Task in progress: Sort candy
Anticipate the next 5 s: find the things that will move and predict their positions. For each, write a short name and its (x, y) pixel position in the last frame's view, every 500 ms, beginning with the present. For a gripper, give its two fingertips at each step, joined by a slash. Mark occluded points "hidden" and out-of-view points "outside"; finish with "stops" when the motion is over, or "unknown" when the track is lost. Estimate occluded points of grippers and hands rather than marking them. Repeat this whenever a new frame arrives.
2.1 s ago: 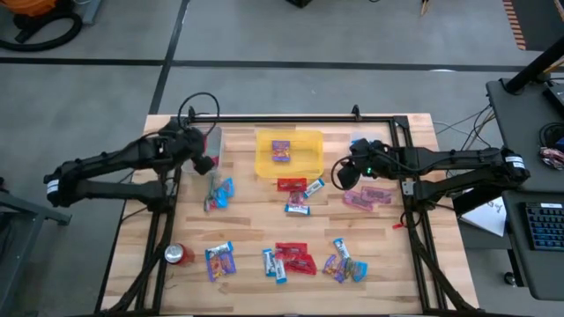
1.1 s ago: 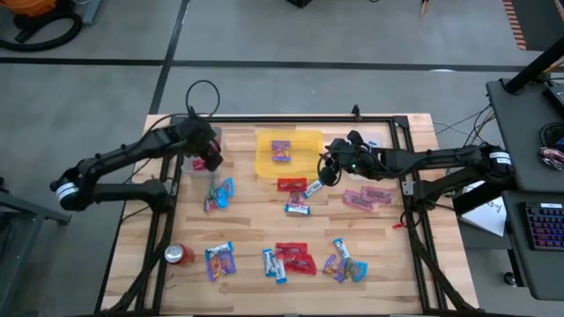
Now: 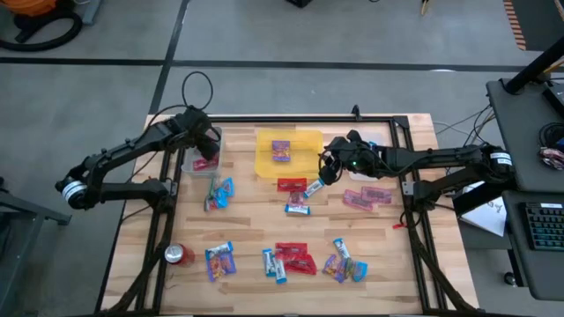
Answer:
blue and white candy bar: (297, 209) (297, 209) (297, 209) (297, 209) (297, 209) (296, 209) (297, 208) (329, 172) (357, 152) (361, 150) hidden
robot's left gripper: (201, 134)/(207, 140) (224, 141)/(229, 147) (244, 166)/(246, 175) (253, 178)/(255, 188) (256, 179)/(258, 189) (258, 179)/(260, 189) (258, 179)/(260, 189) (257, 174)/(260, 184) stops
robot's right gripper: (319, 154)/(324, 148) (318, 160)/(322, 155) (314, 198)/(316, 191) (310, 213)/(311, 205) (302, 215)/(304, 205) (301, 216)/(303, 210) (300, 214)/(301, 211) (330, 178)/(332, 176) (373, 154)/(376, 153) (366, 150)/(372, 149) (358, 152)/(366, 150)

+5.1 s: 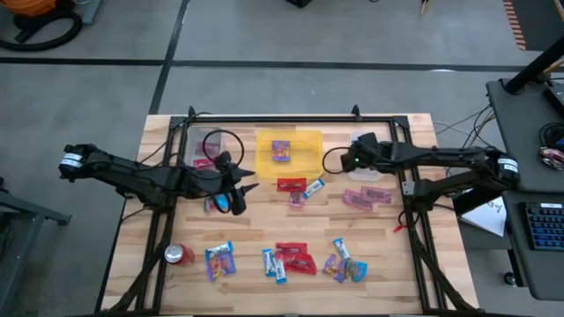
blue-topped clear candy bag: (216, 202) (216, 202) (216, 202) (216, 202) (216, 202) hidden hidden (256, 215) (264, 217) stops
robot's left gripper: (255, 174)/(258, 183) (243, 190)/(246, 197) (225, 196)/(231, 202) (222, 198)/(228, 204) (217, 200)/(225, 209) (217, 200)/(223, 207) (221, 206)/(221, 206) (240, 211)/(240, 211) (250, 211)/(250, 211) (260, 214)/(260, 223) (259, 210)/(259, 220)
robot's right gripper: (354, 154)/(362, 152) (339, 163)/(345, 159) (338, 162)/(344, 159) (338, 162)/(344, 159) (338, 162)/(344, 159) (338, 162)/(344, 159) (337, 165)/(343, 161) (336, 168)/(342, 164) stops

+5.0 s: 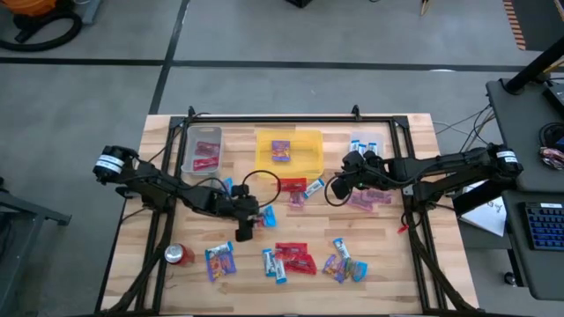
blue-topped clear candy bag: (264, 217) (263, 218) (264, 218) (263, 201) (262, 193) (262, 193) (263, 192) (264, 189) (279, 154) (279, 160) (279, 165)
robot's left gripper: (259, 210)/(259, 220) (257, 214)/(258, 217) (259, 215)/(259, 215) (263, 194)/(263, 194) (263, 191)/(263, 191) (257, 187)/(257, 198) (260, 190)/(261, 197) (263, 191)/(263, 193) (277, 155)/(278, 157) (281, 153)/(282, 158) (278, 157)/(279, 166)
robot's right gripper: (336, 173)/(341, 168) (334, 172)/(340, 168) (334, 172)/(339, 168) (334, 172)/(339, 168) (334, 172)/(339, 168) (333, 176)/(338, 171) (332, 176)/(338, 171) (332, 176)/(338, 171) (332, 176)/(337, 171) (332, 177)/(337, 172) (329, 187)/(334, 182)

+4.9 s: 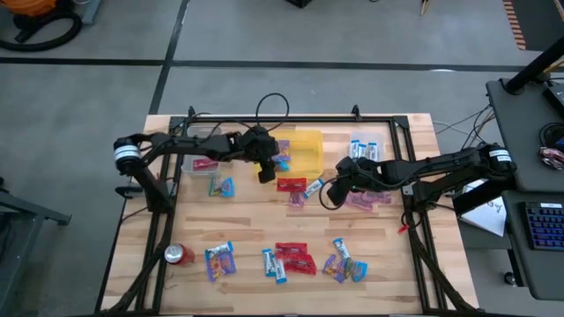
blue and white candy bar: (342, 249) (342, 249) (342, 249) (342, 249) (342, 249) (341, 249) (337, 246) hidden hidden (305, 211) (305, 212)
robot's left gripper: (278, 155)/(279, 163) (275, 178)/(275, 186) (256, 184)/(257, 191) stops
robot's right gripper: (331, 182)/(336, 178) (321, 212)/(324, 207) (331, 237)/(336, 232) (338, 245)/(346, 237) (336, 252)/(345, 244) (332, 242)/(335, 239) (330, 237)/(332, 235) (323, 229)/(323, 229) (319, 216)/(319, 216) (314, 218)/(314, 218) (306, 217)/(305, 211)

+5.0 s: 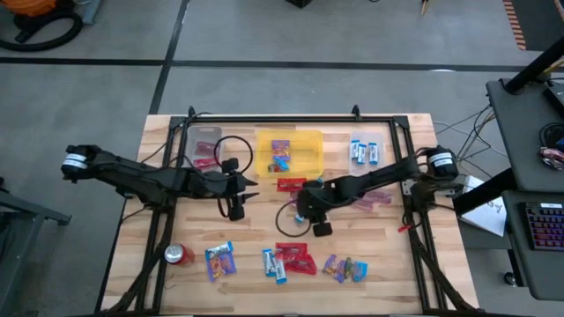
blue and white candy bar: (305, 212) (305, 212) (307, 207) (309, 202) (329, 186) (361, 164) (367, 161) stops
robot's left gripper: (257, 185)/(258, 192) (258, 185)/(259, 192) (259, 185)/(260, 192) (259, 185)/(260, 192) (261, 183)/(262, 191) (262, 183)/(263, 191) (261, 183)/(262, 191) (257, 193)/(258, 200) (258, 208)/(257, 215) (269, 219)/(268, 226) (275, 231)/(275, 232)
robot's right gripper: (306, 217)/(305, 211) (306, 215)/(304, 207) (307, 215)/(306, 211) (308, 214)/(308, 214) (334, 174)/(334, 174) (373, 146)/(373, 146) (369, 146)/(369, 146) (352, 153)/(352, 153) (333, 178)/(333, 178) (323, 211)/(323, 210) (317, 233)/(317, 233)

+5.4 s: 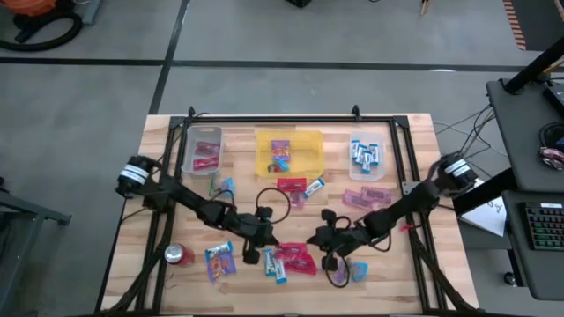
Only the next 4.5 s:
red candy packet: (291, 249) (291, 249) (292, 249) (293, 248) (292, 248) (292, 247) (287, 237) (281, 225) (279, 217) (279, 217)
robot's left gripper: (278, 244)/(278, 244) (282, 247)/(282, 247) (282, 247)/(282, 247) (283, 246)/(283, 246) (283, 246)/(283, 246) (283, 245)/(283, 245) (277, 230)/(277, 230) (264, 218)/(262, 226) (271, 207)/(269, 221) (271, 213)/(271, 213)
robot's right gripper: (307, 243)/(307, 242) (303, 249)/(303, 247) (301, 255)/(301, 242) (297, 256)/(298, 240) (297, 249)/(297, 241) (297, 245)/(297, 245) (293, 236)/(293, 236) (286, 218)/(286, 218) (283, 215)/(283, 215) (282, 214)/(283, 213)

